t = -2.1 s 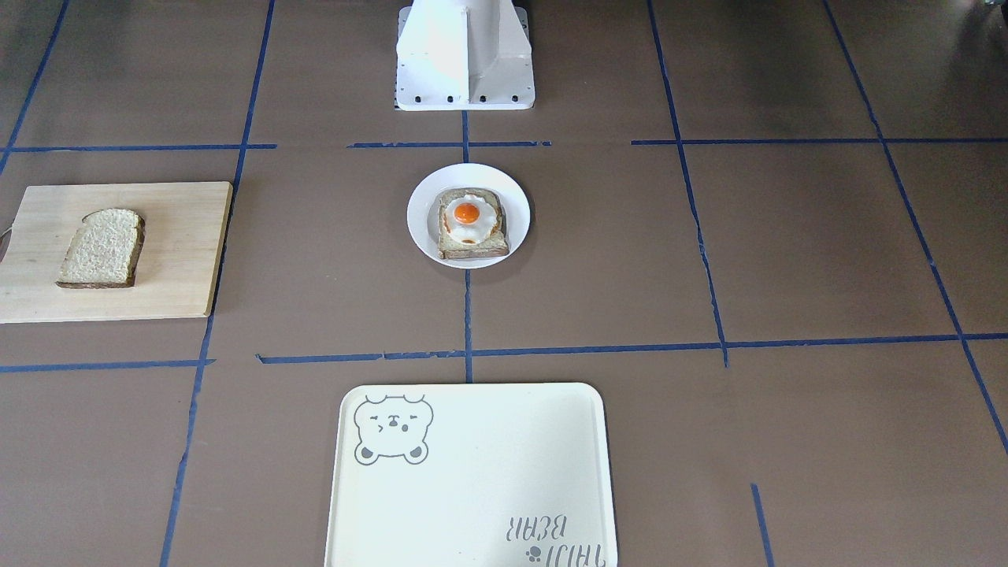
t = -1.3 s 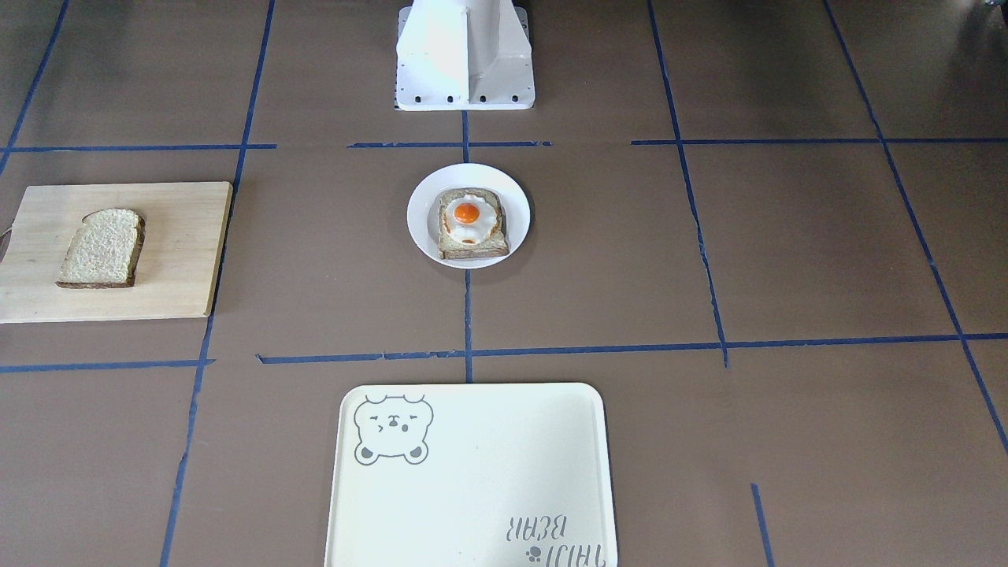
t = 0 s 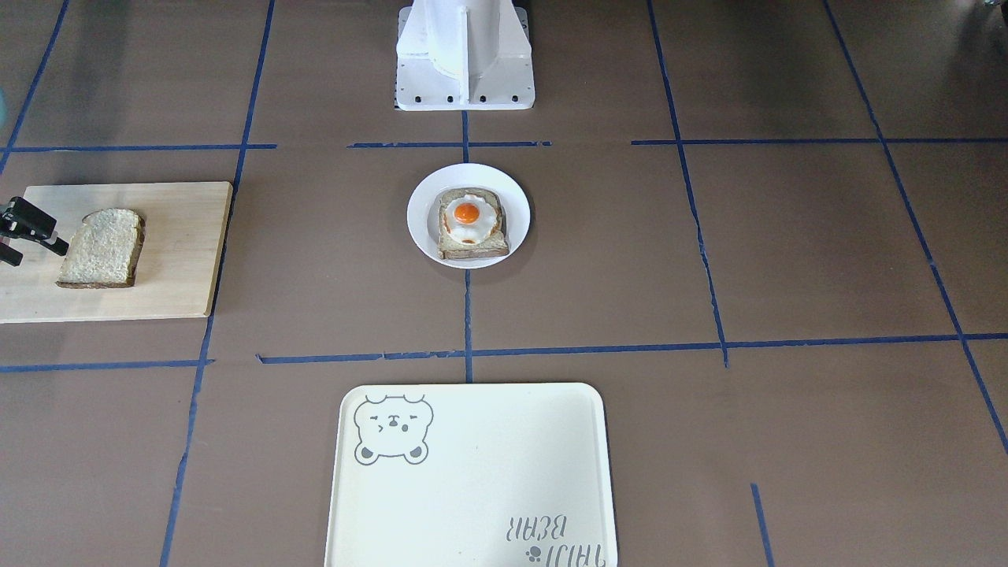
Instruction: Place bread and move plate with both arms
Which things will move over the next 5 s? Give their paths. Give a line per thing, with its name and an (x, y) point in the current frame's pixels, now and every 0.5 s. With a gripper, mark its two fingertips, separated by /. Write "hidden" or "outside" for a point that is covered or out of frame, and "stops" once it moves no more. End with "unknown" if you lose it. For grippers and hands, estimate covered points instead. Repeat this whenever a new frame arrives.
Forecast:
plain bread slice: (102, 247) (102, 247) (103, 247) (104, 247) (106, 247) (110, 247) (115, 245) (121, 244) (157, 243) (194, 243) (281, 235)
robot's right gripper: (64, 251)/(21, 261) (78, 258)/(39, 267) (86, 258)/(49, 267) (90, 259)/(58, 267) (91, 260)/(65, 267) (90, 261)/(75, 265) (95, 259)/(80, 264) (92, 260)/(89, 261) (107, 251)/(104, 252) (143, 245)/(142, 246) (258, 245)/(257, 246)

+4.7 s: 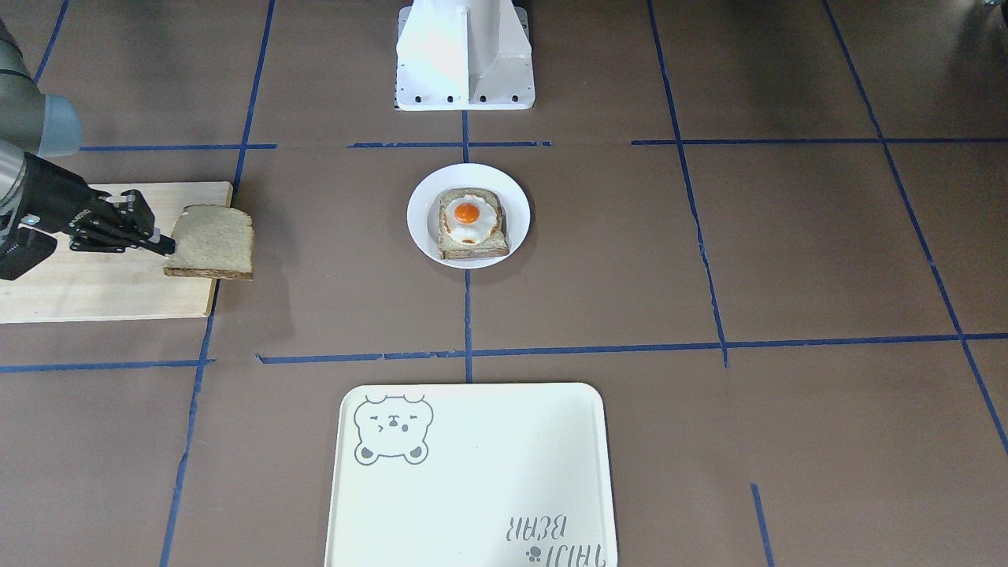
plain bread slice: (211, 243) (344, 229) (471, 216) (474, 211) stops
robot's left gripper: outside outside outside outside outside outside outside outside outside (995, 208)/(946, 191) (844, 212)/(807, 198)
robot's right gripper: (182, 250)/(180, 250) (347, 235)/(346, 236) (443, 221)/(442, 221) (453, 215)/(451, 216) (444, 216)/(442, 216) (446, 217)/(427, 225) (379, 259)/(328, 270) (189, 307)/(125, 323) outside outside outside

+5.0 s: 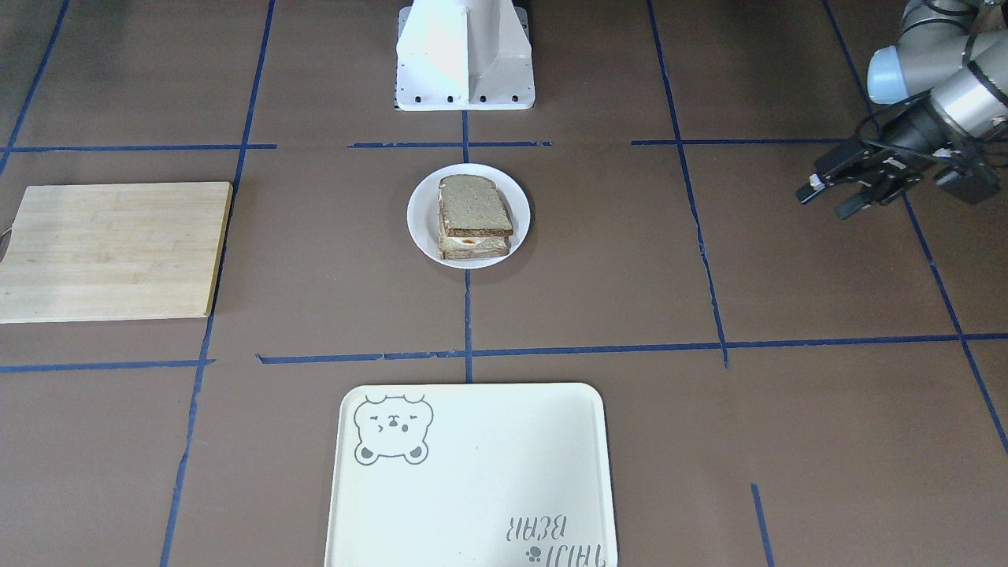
plain bread slice: (474, 206) (474, 206) (474, 206) (474, 206) (474, 206) (473, 206) (473, 206) (468, 202) (462, 214) (463, 306) (465, 398)
white plate with egg toast: (468, 216) (468, 216) (468, 216) (468, 216) (468, 216) (466, 216) (466, 216) (464, 212) (460, 223) (463, 309) (465, 395)
robot's left gripper: (838, 212)/(801, 199) (681, 216)/(650, 205) (571, 195)/(542, 182) (536, 196)/(510, 186) (532, 203)/(509, 196) (522, 206)/(511, 203) (520, 208)/(509, 205) (512, 203)/(510, 202) (506, 188)/(505, 188) (504, 216)/(503, 215) (497, 334)/(496, 334)

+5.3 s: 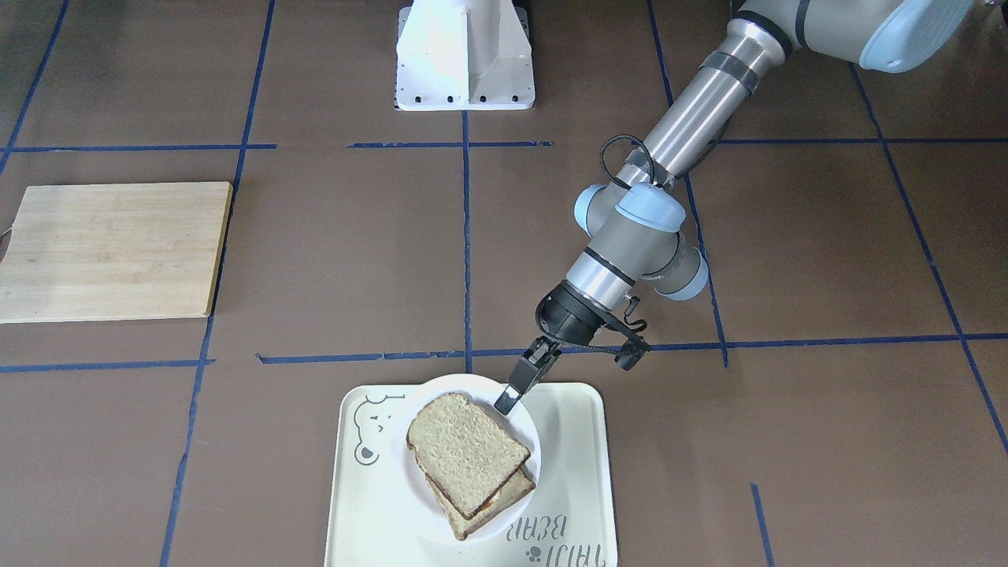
plain bread slice: (466, 452) (474, 459) (482, 466) (488, 471) stops
white plate with egg toast: (466, 446) (474, 455) (481, 464) (487, 471) stops
robot's left gripper: (504, 399)/(503, 399) (519, 428)/(518, 429) (525, 418)/(512, 429) (581, 391)/(560, 405) (732, 366)/(704, 374) (917, 348)/(878, 341) outside/(999, 327) outside outside outside outside

